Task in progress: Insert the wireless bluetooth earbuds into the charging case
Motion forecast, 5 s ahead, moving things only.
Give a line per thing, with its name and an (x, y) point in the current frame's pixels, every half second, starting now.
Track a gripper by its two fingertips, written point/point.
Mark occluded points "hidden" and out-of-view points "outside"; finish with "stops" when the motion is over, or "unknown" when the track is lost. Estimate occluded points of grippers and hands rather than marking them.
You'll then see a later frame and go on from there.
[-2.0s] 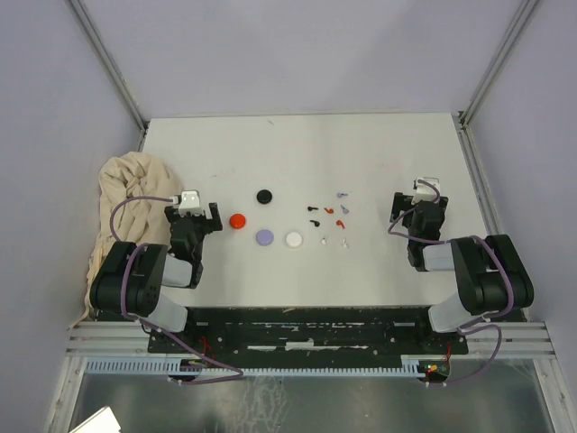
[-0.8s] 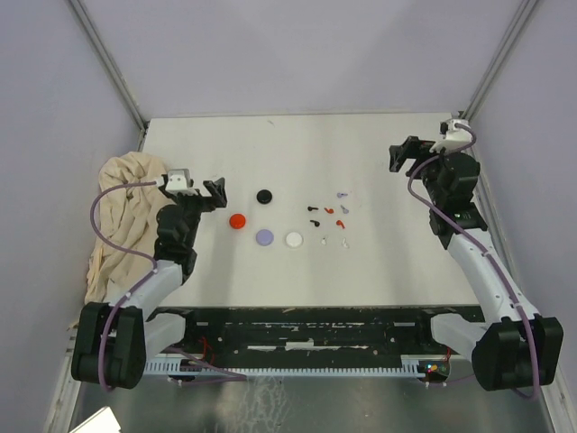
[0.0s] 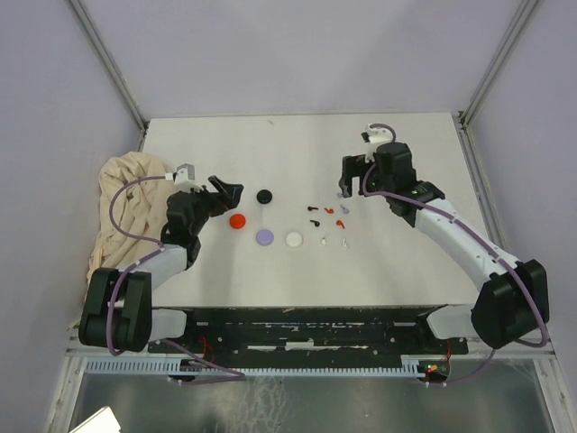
robot's left gripper: (221, 193)/(241, 186) (214, 199)/(235, 191) (206, 208)/(227, 197) (209, 205)/(230, 195) (210, 205)/(231, 195) (210, 205)/(231, 196) (210, 205)/(231, 196) (233, 200)/(249, 193) (259, 201)/(263, 197) (277, 210)/(277, 206) (281, 211)/(282, 208)
robot's right gripper: (341, 183)/(369, 177) (287, 209)/(312, 193) (268, 221)/(289, 204) (259, 241)/(277, 223) (260, 248)/(276, 230) (261, 247)/(274, 232) (261, 243)/(271, 232) (266, 223)/(277, 210) (283, 222)/(293, 207) (288, 223)/(297, 209) (287, 229)/(295, 214)

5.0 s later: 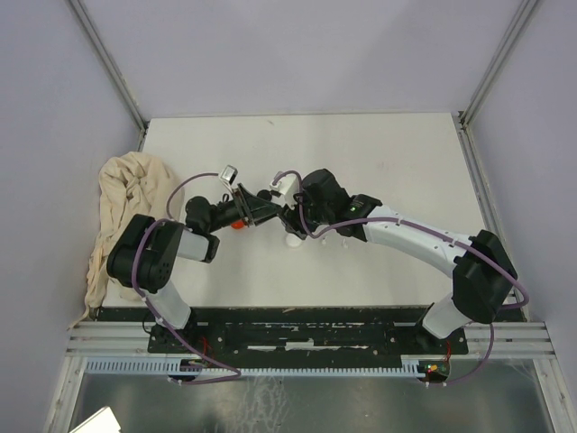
purple charging case: hidden hidden hidden hidden (288, 218) (289, 213) (287, 210) (280, 204) stops
robot's left gripper: (281, 210)/(281, 207) (284, 217)/(285, 213) (286, 217)/(287, 215) (286, 217)/(287, 215) (286, 214)/(287, 212) (285, 208)/(286, 207) (283, 205)/(284, 204) (275, 199)/(275, 197) stops
robot's right gripper: (287, 229)/(295, 214) (287, 229)/(295, 214) (287, 230)/(295, 215) (287, 229)/(296, 215) (288, 220)/(308, 198) (295, 208)/(321, 192) (296, 213)/(321, 199) (325, 201)/(352, 192) (341, 202)/(363, 196) (339, 194)/(360, 185) (338, 197)/(358, 187)

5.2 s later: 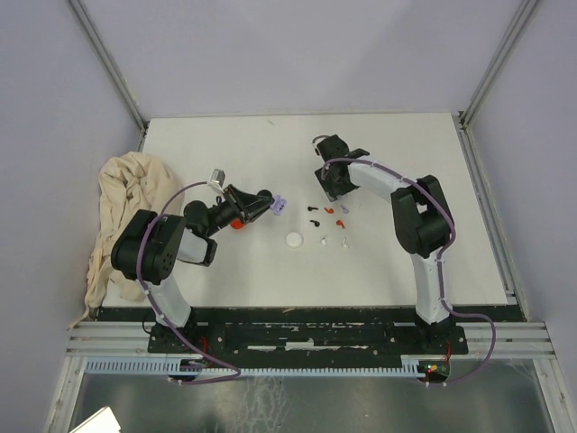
robot's right gripper: (338, 197)/(357, 187) (340, 193)/(358, 183) (343, 184)/(362, 175) (337, 187)/(356, 179) (337, 189)/(352, 183) (339, 191)/(352, 186) (339, 195)/(350, 190) (341, 194)/(350, 191) (342, 193)/(348, 191) (342, 192)/(345, 191) (319, 177)/(322, 176)

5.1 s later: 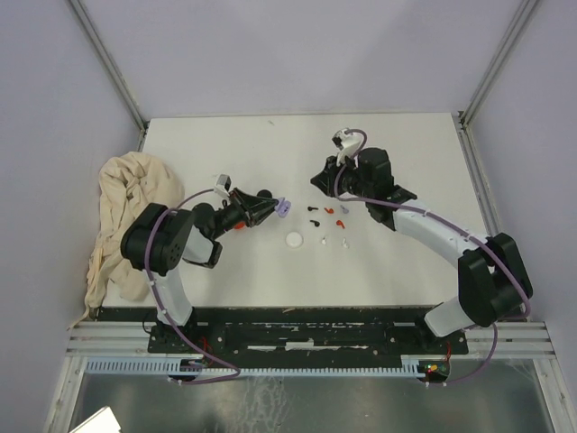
robot's left gripper: (278, 204)/(277, 201) (283, 203)/(282, 199) (284, 200)/(283, 197) (286, 198)/(285, 195) (286, 197)/(285, 193) (286, 196)/(285, 193) (286, 195)/(285, 192) (285, 195)/(284, 191) (277, 195)/(276, 192) stops
robot's right gripper: (312, 180)/(315, 178) (295, 184)/(297, 182) (291, 189)/(294, 187) (288, 194)/(291, 192) (288, 195)/(290, 193) (290, 195)/(292, 194) (291, 198)/(295, 195) (300, 188)/(321, 178) (338, 210)/(365, 204) (347, 220)/(374, 215) (348, 213)/(374, 209)

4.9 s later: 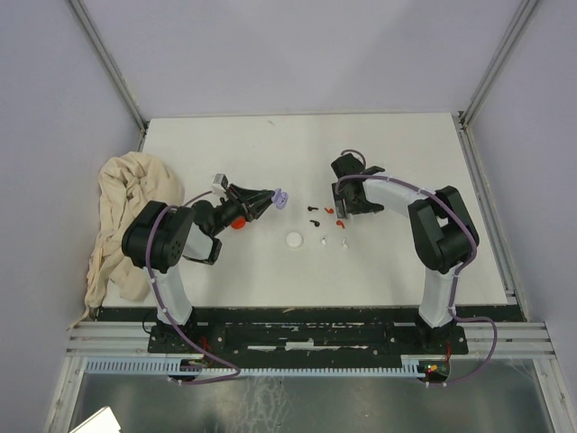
robot's left gripper: (275, 196)/(274, 192) (275, 197)/(274, 194) (273, 197)/(272, 193) (272, 196)/(271, 193) (272, 196)/(271, 193) (272, 196)/(271, 193) (272, 196)/(270, 193) (272, 196)/(270, 193) (272, 197)/(271, 193) (282, 192)/(280, 188) (286, 192)/(285, 189)
robot's right gripper: (348, 216)/(375, 211) (348, 208)/(375, 204) (342, 199)/(368, 196) (349, 194)/(374, 192) (331, 192)/(353, 192) (329, 197)/(346, 196) (331, 198)/(343, 197) (335, 197)/(340, 197) (331, 186)/(331, 186) (305, 181)/(305, 181) (289, 185)/(289, 185)

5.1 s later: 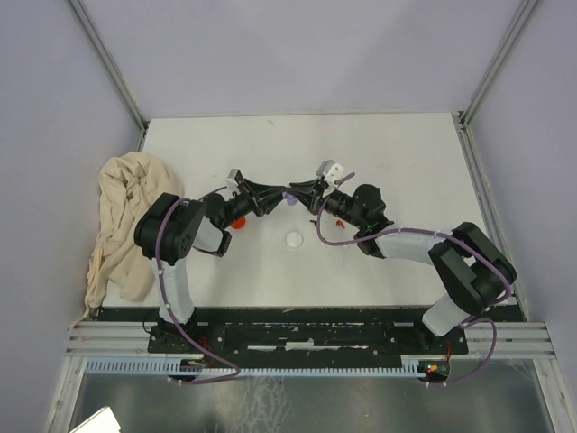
purple charging case: (289, 196) (290, 196) (290, 197) (291, 195) (293, 192) (290, 186) (288, 183) (287, 184) (287, 185) (290, 190) (301, 163)
robot's left gripper: (287, 192)/(285, 188) (287, 192)/(286, 188) (287, 193)/(286, 189) (288, 192)/(287, 188) (288, 189)/(287, 186) (281, 184)/(279, 180) (282, 181)/(280, 177) (282, 184)/(280, 180) (282, 187)/(280, 183) (283, 198)/(282, 195) (295, 166)/(295, 162)
robot's right gripper: (289, 187)/(289, 187) (289, 192)/(289, 192) (290, 193)/(290, 193) (289, 196)/(291, 192) (288, 193)/(303, 173) (304, 193)/(329, 176) (295, 210)/(319, 194) (289, 196)/(314, 181) (289, 190)/(315, 175) (303, 191)/(329, 177) (335, 179)/(365, 174)

